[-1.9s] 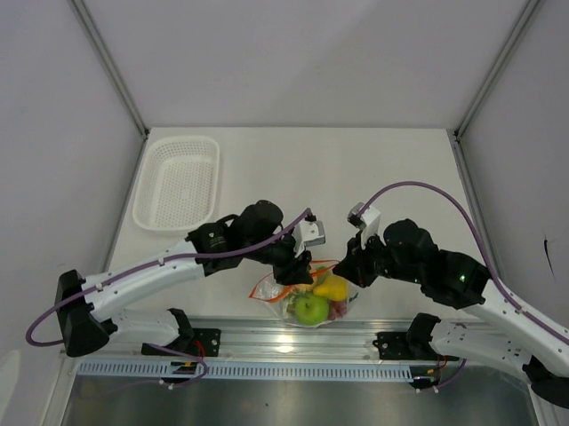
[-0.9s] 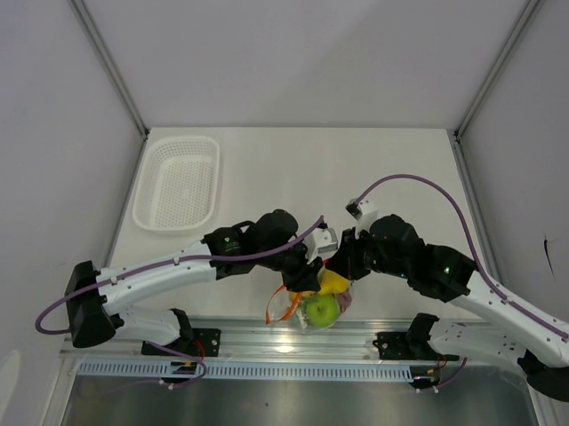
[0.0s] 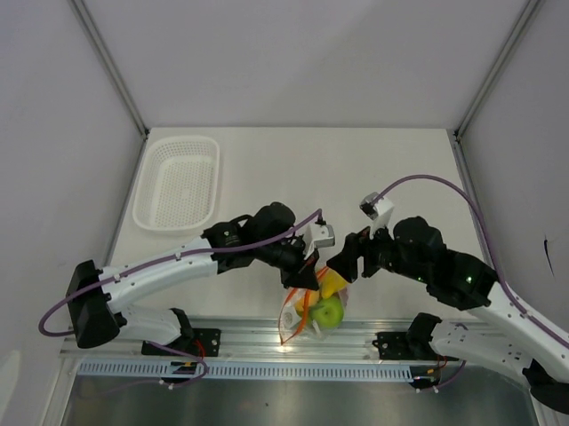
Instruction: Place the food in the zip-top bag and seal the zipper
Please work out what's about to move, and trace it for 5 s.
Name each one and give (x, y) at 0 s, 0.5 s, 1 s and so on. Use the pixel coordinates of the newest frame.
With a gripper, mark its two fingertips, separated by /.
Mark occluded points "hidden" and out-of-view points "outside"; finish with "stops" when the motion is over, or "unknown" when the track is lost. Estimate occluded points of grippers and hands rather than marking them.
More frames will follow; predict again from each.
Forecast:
clear zip-top bag of food with orange zipper: (313, 304) (311, 304) (311, 294) (310, 292) (308, 291) (308, 290) (305, 291) (303, 293) stops
robot's left gripper: (318, 287)/(318, 287) (318, 288)/(318, 288) (315, 275)/(315, 275) (313, 273)/(313, 273) (311, 271)/(311, 271) (311, 271)/(311, 271) (313, 246)/(318, 261) (326, 242)/(329, 254) (326, 252)/(327, 261) (328, 254)/(329, 258) (329, 256)/(329, 258)
robot's right gripper: (328, 261)/(346, 248) (330, 272)/(343, 258) (325, 268)/(341, 256) (321, 266)/(330, 257) (326, 264)/(333, 257) (329, 258)/(329, 258) (324, 260)/(324, 260) (321, 265)/(321, 265) stops

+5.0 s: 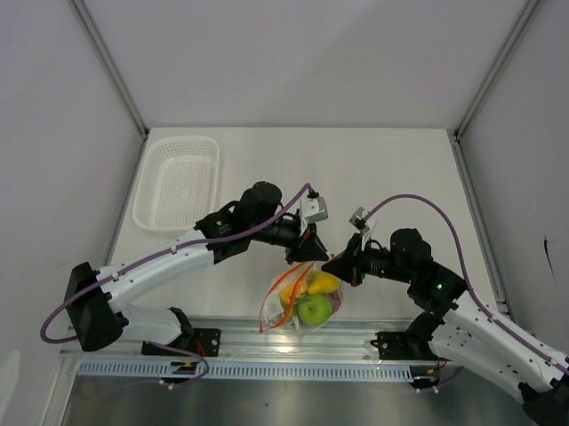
robot's left gripper: (329, 256)/(329, 258) (329, 254)/(329, 259) (330, 257)/(330, 257) (330, 257)/(330, 257) (329, 256)/(329, 256) (322, 257)/(322, 257) (320, 261)/(320, 261) (320, 261)/(320, 261) (320, 261)/(320, 261) stops
robot's right gripper: (322, 267)/(322, 267) (321, 267)/(321, 267) (320, 267)/(322, 266) (323, 264)/(323, 264) (325, 260)/(325, 260) (328, 256)/(328, 256) (315, 269)/(319, 262) (315, 267)/(320, 258) (313, 266)/(314, 264) (318, 259)/(318, 259) (325, 250)/(325, 250)

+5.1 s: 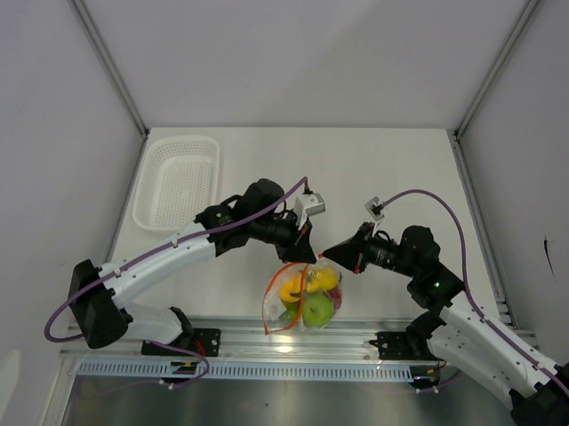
robot's left gripper: (316, 260)/(316, 260) (321, 255)/(321, 255) (326, 257)/(326, 257) (323, 261)/(323, 261) (321, 262)/(321, 262) (316, 246)/(323, 260) (318, 240)/(324, 252) (323, 251)/(324, 254) stops
robot's right gripper: (323, 252)/(324, 252) (322, 259)/(328, 250) (319, 265)/(323, 256) (315, 269)/(321, 253) (312, 270)/(312, 270) (314, 267)/(314, 267) (314, 267)/(314, 267) (314, 266)/(314, 266) (314, 266)/(314, 266) (313, 268)/(314, 265) (315, 261)/(315, 261)

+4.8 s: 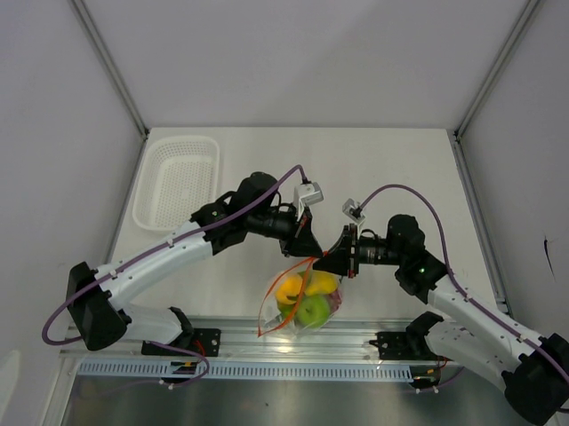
clear zip-top bag of food with orange zipper: (301, 296) (311, 288) (299, 291) (293, 293) (291, 295) (289, 297) (290, 297) (297, 291) (313, 276) (312, 274) (313, 259)
robot's left gripper: (323, 254)/(323, 254) (322, 253)/(322, 253) (301, 268)/(301, 268) (290, 278)/(290, 278) (292, 279)/(292, 279) (293, 279)/(293, 279) (293, 280)/(293, 280) (293, 275)/(293, 275) (282, 275)/(282, 275) (268, 276)/(268, 276) (251, 244)/(275, 263)
robot's right gripper: (312, 265)/(312, 265) (323, 250)/(323, 250) (335, 243)/(335, 243) (328, 245)/(334, 238) (305, 269)/(308, 257) (301, 281)/(304, 271) (305, 271)/(305, 271) (317, 262)/(317, 262) (338, 246)/(338, 246) (341, 245)/(341, 245) (335, 236)/(335, 236)

